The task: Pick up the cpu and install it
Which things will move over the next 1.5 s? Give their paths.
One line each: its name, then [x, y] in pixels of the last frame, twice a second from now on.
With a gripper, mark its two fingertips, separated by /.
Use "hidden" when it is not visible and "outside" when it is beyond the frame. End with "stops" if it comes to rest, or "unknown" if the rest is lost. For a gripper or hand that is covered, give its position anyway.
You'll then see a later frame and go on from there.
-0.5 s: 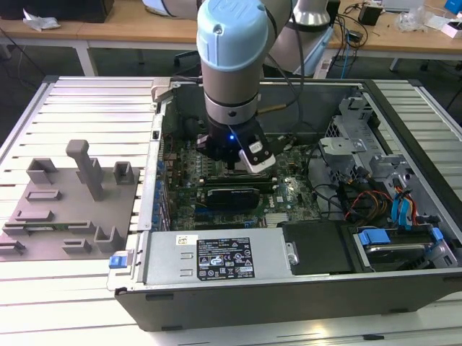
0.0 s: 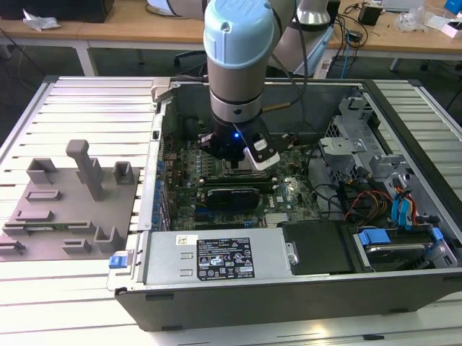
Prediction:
gripper: [236, 166]/[235, 166] [240, 163]/[239, 163] [241, 162]/[240, 162] [242, 159]/[242, 159]

